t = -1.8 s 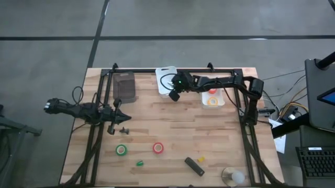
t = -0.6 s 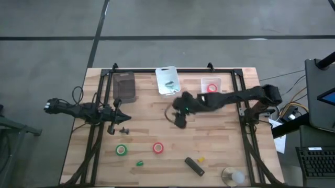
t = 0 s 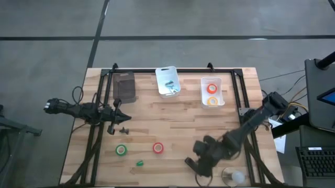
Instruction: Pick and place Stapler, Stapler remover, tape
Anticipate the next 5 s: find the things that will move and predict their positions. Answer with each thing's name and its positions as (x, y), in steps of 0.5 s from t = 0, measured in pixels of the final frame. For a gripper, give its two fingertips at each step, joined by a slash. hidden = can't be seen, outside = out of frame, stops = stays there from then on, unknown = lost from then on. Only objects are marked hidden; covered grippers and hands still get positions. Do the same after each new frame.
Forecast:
black stapler: (194, 167) (194, 167) (194, 167) (194, 167) (194, 167) (191, 164) (184, 155) (175, 139) (167, 127) (165, 123) (163, 119)
robot's left gripper: (131, 118)/(131, 118) (131, 118)/(131, 118) (131, 118)/(131, 118) (131, 118)/(131, 118) (131, 118)/(131, 118) (131, 118)/(131, 118) (131, 118)/(131, 118) (131, 118)/(131, 118) (131, 113)/(131, 113) (136, 109)/(135, 114) (148, 112)/(148, 119)
robot's right gripper: (196, 161)/(197, 155) (200, 175)/(203, 167) (197, 173)/(199, 164) (197, 171)/(200, 164) (197, 174)/(200, 167) (196, 170)/(197, 167) (189, 161)/(190, 157) (179, 140)/(179, 135) (171, 129)/(171, 125) (170, 126)/(170, 121) (166, 122)/(166, 118)

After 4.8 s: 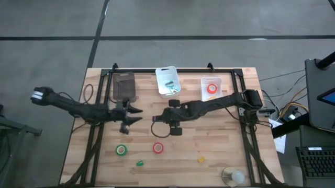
black stapler: (163, 119) (162, 119) (160, 119) (159, 119) (159, 119) (156, 117) (136, 98) (122, 90) (120, 90) (122, 90) (124, 91)
robot's left gripper: (142, 110)/(142, 117) (155, 114)/(155, 120) (158, 112)/(159, 119) (157, 113)/(158, 119) (158, 115)/(159, 119) (155, 113)/(156, 117) (134, 93)/(138, 96) (117, 84)/(122, 85) (119, 84)/(123, 85) (120, 86)/(125, 88) (129, 85)/(135, 88)
robot's right gripper: (168, 122)/(168, 118) (165, 122)/(165, 118) (165, 121)/(165, 117) (164, 122)/(164, 118) (163, 122)/(163, 118) (163, 122)/(163, 116) (166, 121)/(167, 114) (168, 122)/(168, 115) (169, 123)/(169, 116) (170, 124)/(171, 116) (180, 132)/(179, 125)

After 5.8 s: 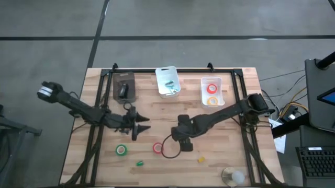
red tape roll: (158, 148) (158, 148) (158, 148) (160, 144) (161, 139) (164, 133) (171, 123) (174, 118) (176, 115) (178, 116) (179, 121)
robot's left gripper: (150, 119)/(151, 126) (157, 129)/(159, 136) (156, 132)/(158, 139) (158, 139)/(160, 146) (158, 141)/(159, 145) (163, 126)/(165, 128) (168, 116)/(169, 118) (170, 112)/(172, 114) (173, 108)/(174, 110) (174, 109)/(175, 111) (174, 111)/(177, 116)
robot's right gripper: (179, 139)/(179, 131) (179, 142)/(179, 142) (186, 138)/(186, 138) (189, 136)/(189, 136) (188, 136)/(188, 136) (185, 136)/(185, 136) (183, 134)/(183, 127) (180, 124)/(182, 116) (179, 119)/(181, 112) (179, 116)/(181, 111) (181, 109)/(182, 108)

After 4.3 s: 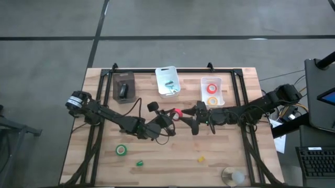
red tape roll: (177, 114) (179, 119) (180, 123) (181, 125) (181, 125) hidden hidden hidden (210, 89) stops
robot's left gripper: (174, 108)/(175, 110) (174, 112)/(176, 115) (171, 113)/(174, 119) (164, 119)/(167, 125) (158, 118)/(160, 124) (156, 117)/(159, 123) (156, 118)/(159, 123) (156, 129)/(157, 135) (138, 141)/(139, 147) (121, 153)/(124, 158) (124, 151)/(126, 155)
robot's right gripper: (179, 116)/(181, 111) (180, 112)/(181, 109) (182, 116)/(182, 116) (182, 122)/(184, 118) (181, 123)/(183, 118) (183, 118)/(184, 118) (201, 94)/(202, 93) (210, 87)/(211, 86) (211, 88)/(214, 86) (211, 84)/(218, 80) (211, 81)/(217, 77)

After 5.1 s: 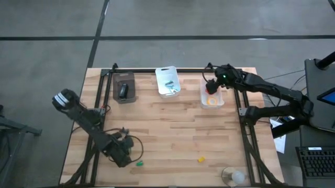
green tape roll: hidden (154, 138) (160, 133) (163, 130) (164, 129) (165, 129) (175, 121) (189, 104) hidden hidden hidden
robot's left gripper: (128, 152)/(129, 154) (152, 142)/(152, 145) (159, 136)/(159, 139) (162, 131)/(162, 133) (163, 132)/(162, 135) (163, 131)/(163, 133) (159, 122)/(160, 130) (150, 119)/(152, 126) (147, 119)/(150, 126) (145, 119)/(147, 125) (130, 123)/(133, 129)
robot's right gripper: (209, 81)/(215, 77) (191, 101)/(193, 93) (177, 123)/(176, 114) (169, 127)/(168, 118) (164, 128)/(163, 119) (164, 125)/(164, 124) (172, 121)/(172, 120) (205, 91)/(205, 90) (215, 92)/(217, 92) (212, 92)/(217, 89) (206, 95)/(211, 90)

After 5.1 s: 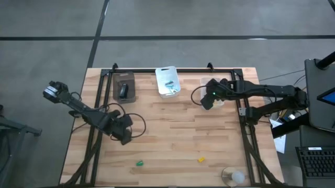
black staple remover: hidden hidden hidden hidden (142, 116) (157, 91) (162, 86) stops
robot's left gripper: (127, 125)/(130, 131) (123, 129)/(125, 135) (123, 129)/(125, 134) (130, 129)/(130, 130) (142, 117)/(142, 117) (155, 90)/(155, 90) (164, 85)/(164, 85) (164, 85)/(167, 89) (152, 114)/(154, 119) (146, 146)/(148, 152) (145, 158)/(147, 164)
robot's right gripper: (205, 96)/(210, 91) (204, 98)/(209, 93) (201, 98)/(206, 93) (200, 98)/(205, 93) (199, 98)/(203, 93) (198, 100)/(202, 95) (198, 101)/(202, 96) (199, 101)/(200, 98) (204, 102)/(204, 102) (216, 109)/(216, 108) (217, 110)/(217, 110)

